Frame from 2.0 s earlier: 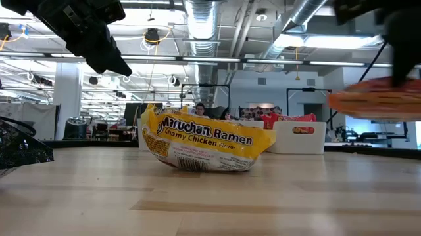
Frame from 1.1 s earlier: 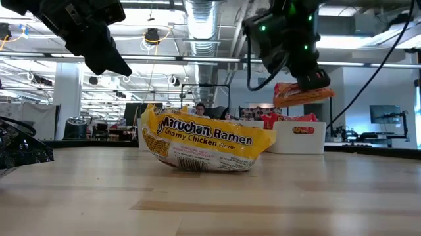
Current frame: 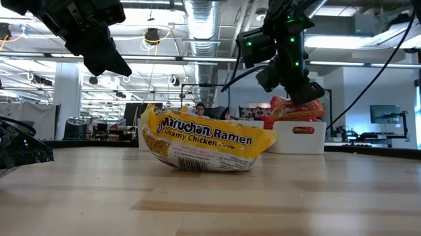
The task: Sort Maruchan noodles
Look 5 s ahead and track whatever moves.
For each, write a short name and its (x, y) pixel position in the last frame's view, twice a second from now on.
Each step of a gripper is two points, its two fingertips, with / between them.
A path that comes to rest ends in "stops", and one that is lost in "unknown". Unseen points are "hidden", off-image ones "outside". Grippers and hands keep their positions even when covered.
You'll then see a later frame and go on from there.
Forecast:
red and orange noodle packet: (297, 109) (299, 111) (301, 112) (301, 113) (301, 113) (300, 113) (300, 113) (291, 116) (289, 117) (287, 117) (291, 116)
robot's left gripper: (130, 71)/(130, 71) (130, 71)/(130, 71) (130, 71)/(129, 71) (126, 76)/(126, 76) (126, 76)/(126, 76) (126, 76)/(126, 76) (122, 81)/(122, 81) stops
robot's right gripper: (295, 102)/(294, 100) (302, 102)/(299, 97) (307, 112)/(304, 108) (303, 99)/(301, 95) (323, 104)/(322, 102) (313, 111)/(314, 110) (301, 118)/(302, 117) (293, 122)/(294, 121) (299, 118)/(300, 118) (298, 110)/(299, 108) (304, 114)/(305, 113)

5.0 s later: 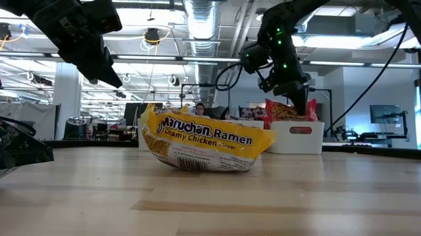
black fire noodle packet: (3, 148) (3, 148) (3, 148) (3, 148) (3, 148) (3, 148) (4, 148) (9, 147) (14, 146) (40, 105) (99, 59)
robot's left gripper: (120, 83)/(120, 83) (115, 88)/(115, 88) (107, 89)/(103, 84) (110, 37)/(96, 11) outside outside outside outside outside outside (103, 36)/(103, 36)
robot's right gripper: (304, 114)/(305, 113) (300, 91)/(300, 90) (300, 72)/(301, 72) (328, 46)/(328, 47) (355, 22)/(354, 24) (350, 20)/(349, 23) (342, 19)/(342, 21) (340, 19)/(340, 21) (331, 25)/(331, 27) (322, 25)/(322, 26) (301, 37)/(301, 38)

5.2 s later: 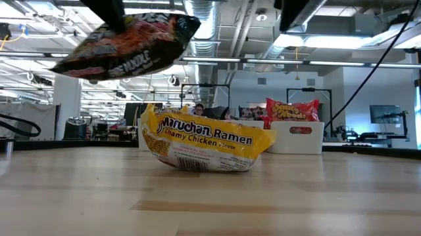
black fire noodle packet: (128, 47) (160, 52) (182, 51) (199, 45) (206, 44) (202, 44) (218, 66) (248, 89) (244, 91) (245, 95) (240, 107)
robot's left gripper: (124, 32)/(124, 32) (157, 37)/(157, 37) (178, 42)/(178, 42) (193, 31)/(193, 31) (198, 29)/(198, 29) (203, 29)/(203, 29) (203, 26)/(203, 26) (162, 4)/(162, 4) (131, 0)/(131, 0) (118, 5)/(118, 5) (117, 5)/(117, 5)
robot's right gripper: (285, 30)/(284, 31) outside outside/(237, 8) (233, 5)/(237, 29) (231, 13)/(236, 39) (226, 30)/(231, 49) (233, 41)/(233, 42) (260, 67)/(260, 68) (250, 71)/(250, 71) (255, 81)/(255, 81) (248, 94)/(248, 94)

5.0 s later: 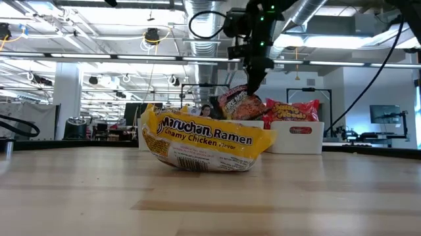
black fire noodle packet: (240, 107) (237, 115) (239, 112) (239, 111) (239, 111) (238, 110) (238, 111) (236, 115) (234, 121) (237, 122) (239, 120)
robot's right gripper: (248, 94)/(248, 94) (247, 104)/(248, 104) (253, 96)/(255, 96) (253, 96)/(255, 97) (280, 92)/(281, 92) (251, 93)/(253, 94) (248, 101)/(251, 101) (240, 117)/(243, 117) (230, 121)/(234, 121) (245, 125)/(249, 124) (245, 113)/(249, 113)

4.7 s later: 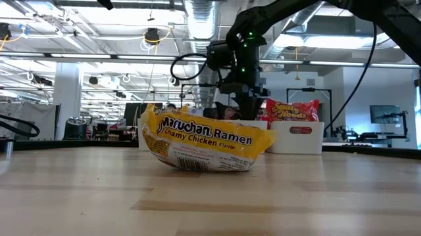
yellow Maruchan ramen packet: (205, 140) (205, 140) (205, 140) (205, 140) (205, 140) (205, 140) (205, 140) (205, 140) (205, 140) (205, 140) (168, 142)
robot's left gripper: (113, 8)/(113, 8) (113, 8)/(113, 8) outside outside outside outside outside outside outside stops
robot's right gripper: (249, 125)/(252, 124) (248, 101)/(251, 101) (269, 69)/(271, 71) (301, 67)/(304, 71) (294, 49)/(294, 59) outside/(241, 14) outside outside/(215, 14) (210, 57)/(208, 79) (206, 126)/(207, 132) (190, 163)/(198, 165)

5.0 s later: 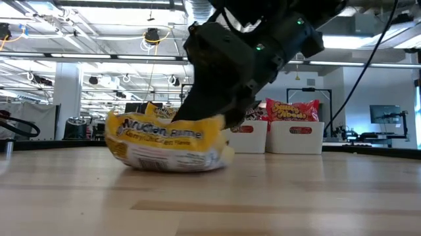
yellow Maruchan ramen packet: (168, 142) (162, 142) (157, 137) (162, 118) (165, 111) (168, 104) (169, 104) (169, 109) stops
robot's right gripper: (190, 163)/(198, 165) (177, 159)/(178, 159) (164, 125)/(164, 125) (164, 103)/(164, 103) (168, 87)/(168, 87) (171, 89)/(171, 89) (174, 88)/(174, 88) (169, 99)/(169, 99) (173, 102)/(173, 100) (173, 102)/(174, 98) (177, 100)/(178, 95)

